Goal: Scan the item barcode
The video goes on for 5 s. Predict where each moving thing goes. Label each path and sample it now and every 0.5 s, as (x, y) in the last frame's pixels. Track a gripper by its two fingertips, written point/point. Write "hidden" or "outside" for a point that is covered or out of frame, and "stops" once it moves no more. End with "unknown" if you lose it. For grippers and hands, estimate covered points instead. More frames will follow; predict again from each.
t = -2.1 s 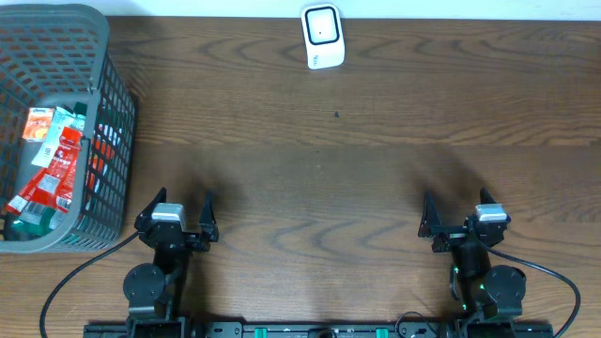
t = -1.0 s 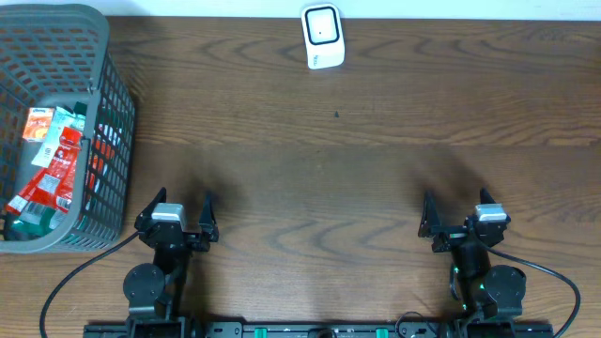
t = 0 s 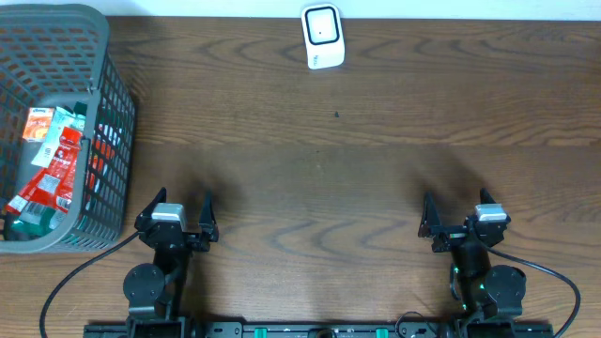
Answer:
robot's left gripper: (167, 186)/(209, 193) (167, 186)/(209, 193) (167, 186)/(209, 193) (167, 186)/(209, 193) (171, 185)/(213, 194) (178, 198)/(220, 211) (161, 172)/(208, 179) (141, 97)/(192, 99) (63, 87)/(68, 86) outside/(25, 85) (14, 135)/(56, 108)

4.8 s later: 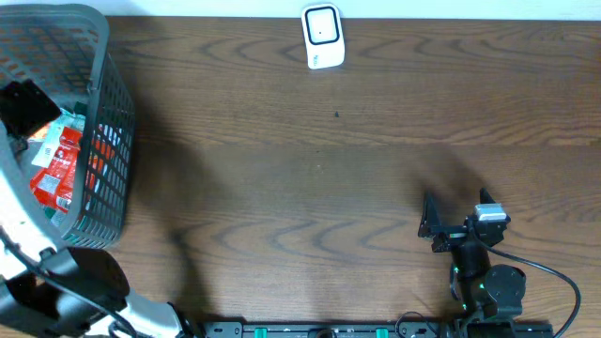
red snack packet: (62, 172) (62, 172) (62, 172) (63, 172) (64, 169) (130, 142) (195, 114) (299, 164) (325, 177) stops
robot's left gripper: (4, 126)/(47, 98) (30, 152)/(68, 126) (51, 167)/(86, 144) (61, 174)/(93, 153) (75, 163)/(76, 162) outside (161, 89)/(163, 89) (318, 168)/(319, 168) (318, 161)/(343, 166) (331, 162)/(333, 162) (333, 183)/(335, 183)

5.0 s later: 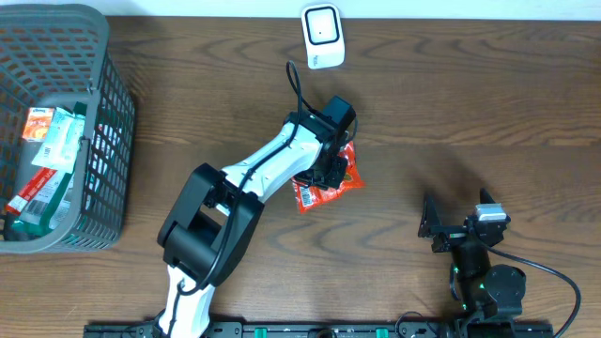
red snack packet: (328, 177) (328, 177) (335, 179) (342, 181) (349, 183) (353, 185) (367, 182) (383, 177) (397, 175) (407, 175) (410, 171)
robot's left gripper: (333, 183)/(335, 183) (311, 151)/(315, 153) (316, 181)/(321, 183) (333, 180)/(339, 182) (326, 190)/(331, 192) (331, 195)/(338, 197) (333, 193)/(341, 195) (355, 195)/(362, 198) (372, 178)/(380, 181) (391, 192)/(400, 197) (388, 181)/(397, 186)
robot's right gripper: (427, 193)/(477, 189) (427, 193)/(477, 189) (427, 193)/(477, 189) (427, 193)/(477, 189) (416, 203)/(462, 195) (404, 180)/(428, 179) (380, 170)/(380, 170) (387, 170)/(389, 171) (427, 171)/(430, 173) (423, 172)/(430, 174) (425, 157)/(433, 158)

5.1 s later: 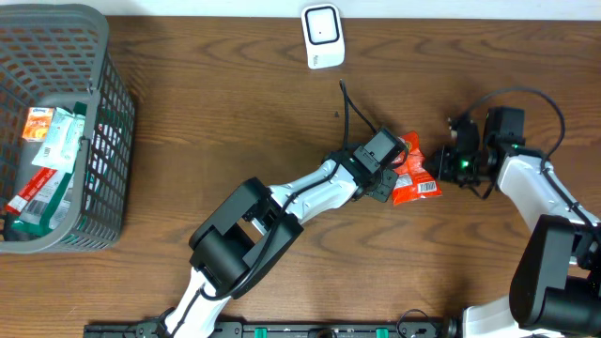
robot's left gripper: (388, 180)/(397, 185) (386, 182)/(395, 187) (386, 189)/(395, 194) (385, 190)/(394, 196) (384, 191)/(393, 197) (392, 210)/(401, 215) (387, 205)/(399, 212) (381, 206)/(393, 212) (266, 100)/(292, 102) (27, 89)/(71, 57) (19, 130)/(57, 102)
robot's right gripper: (423, 167)/(431, 168) (419, 199)/(424, 201) (418, 165)/(433, 169) (414, 167)/(420, 169) (414, 170)/(419, 172) (415, 173)/(424, 176) (413, 189)/(417, 191) (421, 167)/(448, 175) (426, 170)/(465, 181) stops

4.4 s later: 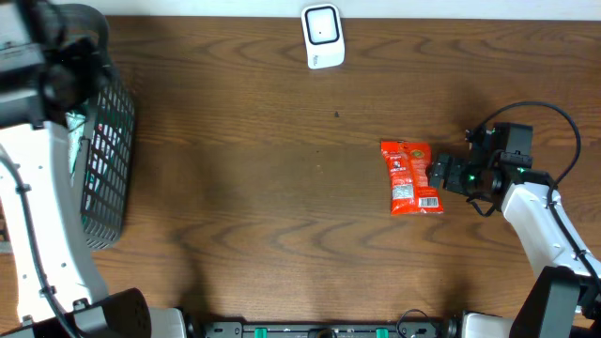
pale mint-green packet: (61, 140) (61, 141) (62, 142) (62, 143) (61, 142) (60, 142) (61, 144) (62, 145) (65, 134) (73, 134) (75, 139)
robot's left gripper: (57, 78)/(101, 51) (14, 127)/(52, 98) (37, 134)/(74, 114) (49, 138)/(78, 123) (56, 121)/(59, 120) outside (50, 127)/(84, 109) (61, 134)/(85, 123) (64, 124)/(66, 123) outside (52, 128)/(90, 108)

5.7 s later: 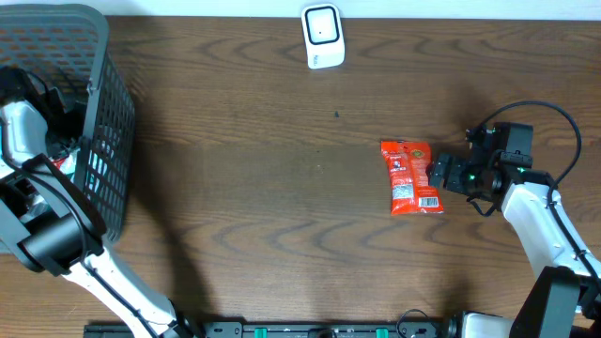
pale mint-green packet: (69, 134) (28, 96) (163, 141) (325, 191) (331, 196) stops
robot's left gripper: (73, 133)/(88, 127) (15, 79)/(33, 68) (202, 115)/(221, 112) (328, 184)/(344, 186) (338, 169)/(350, 171) (344, 194)/(346, 194) (346, 185)/(351, 186) (324, 199)/(329, 200) (312, 196)/(317, 198) (323, 205)/(327, 206) (321, 208)/(323, 208)

